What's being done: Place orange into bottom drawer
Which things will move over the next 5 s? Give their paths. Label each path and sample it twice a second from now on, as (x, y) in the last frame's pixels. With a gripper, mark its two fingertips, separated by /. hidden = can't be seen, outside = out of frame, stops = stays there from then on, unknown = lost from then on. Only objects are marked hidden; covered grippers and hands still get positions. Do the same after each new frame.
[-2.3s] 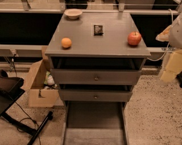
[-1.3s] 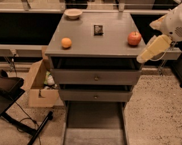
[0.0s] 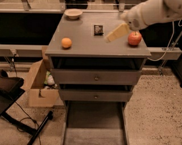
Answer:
orange: (67, 43) (67, 43) (67, 43) (67, 43) (67, 43) (67, 43) (66, 43) (67, 40) (77, 36) (91, 40) (103, 58)
robot gripper: (106, 40)/(120, 16) (91, 39)/(104, 17) (76, 38)/(88, 18) (68, 43)/(79, 24) (63, 47)/(73, 29) (59, 48)/(69, 33) (58, 46)/(63, 39) (60, 43)/(64, 37) (70, 39)/(74, 33) (84, 42)/(88, 36) (95, 60)/(100, 55)

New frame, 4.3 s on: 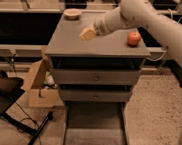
orange: (88, 33) (99, 52) (110, 71) (109, 79) (107, 87) (107, 98) (107, 112) (103, 118) (100, 121) (97, 125) (95, 127)
robot gripper: (80, 36)/(84, 30) (91, 54)/(96, 48) (103, 72)/(107, 67) (102, 80)/(106, 76) (100, 88)/(104, 84) (100, 98)/(103, 94) (100, 112)/(104, 108) (97, 117)/(100, 114) (94, 120)/(97, 118) (92, 124)/(95, 121) (90, 126)/(93, 124)

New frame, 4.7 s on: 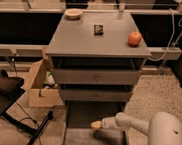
orange: (96, 126) (95, 128) (93, 130) (92, 132) (92, 133) (77, 134) (72, 138) (73, 135) (73, 135) (73, 136) (72, 136)
robot gripper: (91, 125)/(94, 123) (90, 127)/(93, 125) (89, 129)/(92, 127) (88, 131)/(91, 128) (87, 131)/(91, 128) (84, 130)/(90, 127) (86, 131)/(90, 128) (93, 131)/(97, 128) (104, 128)/(107, 125) (116, 123)/(120, 119) (129, 117)/(133, 113)

